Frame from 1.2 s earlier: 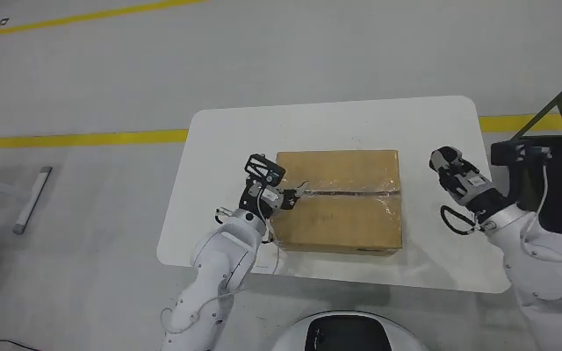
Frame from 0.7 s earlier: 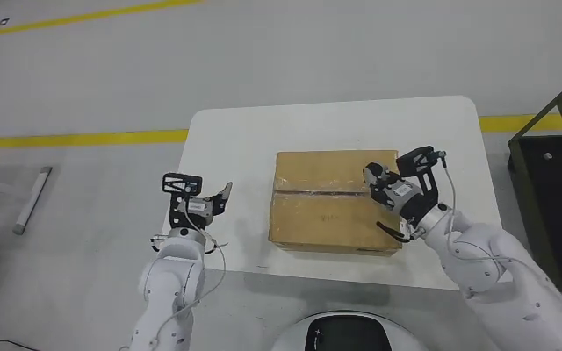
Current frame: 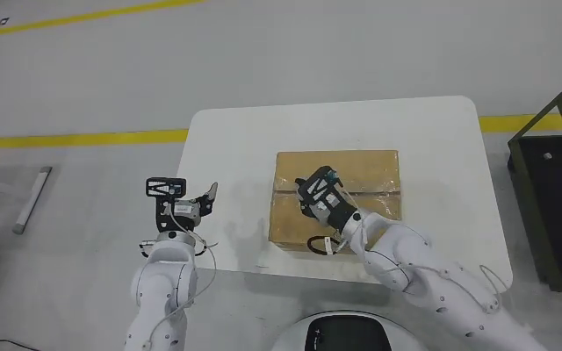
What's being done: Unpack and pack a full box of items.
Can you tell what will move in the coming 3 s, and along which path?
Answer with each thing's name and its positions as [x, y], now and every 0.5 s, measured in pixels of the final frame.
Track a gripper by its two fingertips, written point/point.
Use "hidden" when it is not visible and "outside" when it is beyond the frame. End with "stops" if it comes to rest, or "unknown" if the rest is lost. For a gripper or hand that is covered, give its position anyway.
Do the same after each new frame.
robot's left gripper: [161, 183]/[219, 186] [161, 183]/[220, 186] [161, 183]/[220, 186] [161, 183]/[219, 186] [161, 183]/[219, 186] [188, 175]/[247, 186] [213, 185]/[270, 203]
robot's right gripper: [294, 184]/[294, 183] [310, 184]/[310, 184] [331, 184]/[332, 184] [360, 185]/[361, 185] [387, 186]/[387, 186] [449, 160]/[450, 160] [498, 188]/[501, 187]

